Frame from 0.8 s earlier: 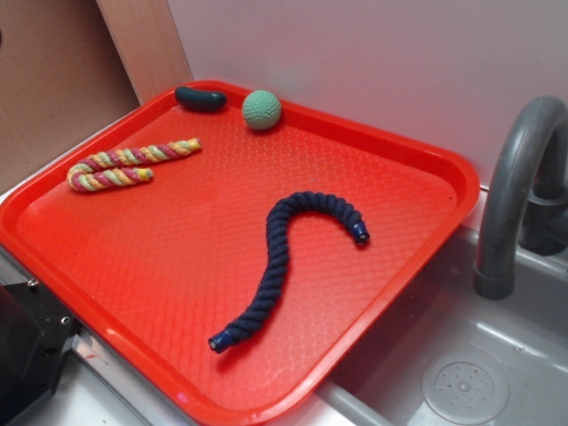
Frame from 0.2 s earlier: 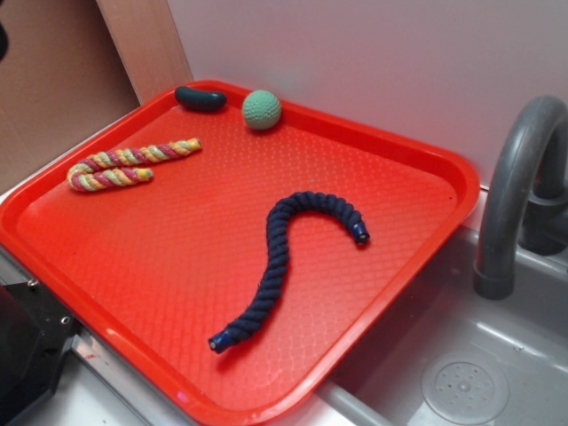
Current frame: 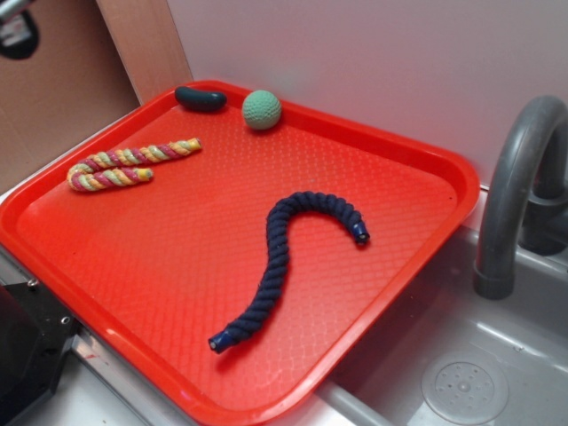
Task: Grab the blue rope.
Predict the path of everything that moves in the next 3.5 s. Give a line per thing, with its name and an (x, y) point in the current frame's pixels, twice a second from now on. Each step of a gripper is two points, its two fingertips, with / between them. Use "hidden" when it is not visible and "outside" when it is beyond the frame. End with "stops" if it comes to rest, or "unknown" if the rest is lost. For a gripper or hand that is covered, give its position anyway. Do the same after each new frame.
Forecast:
dark blue rope: (279, 253) (279, 253) (279, 253) (279, 253) (272, 247) (254, 232) (236, 216) (222, 204)
robot's right gripper: outside/(37, 51) (140, 55)/(194, 71) (235, 136)/(288, 153) (267, 189)/(317, 212) (278, 218)/(328, 247) (286, 215)/(325, 240) (283, 218)/(302, 233) (213, 100)/(232, 110)

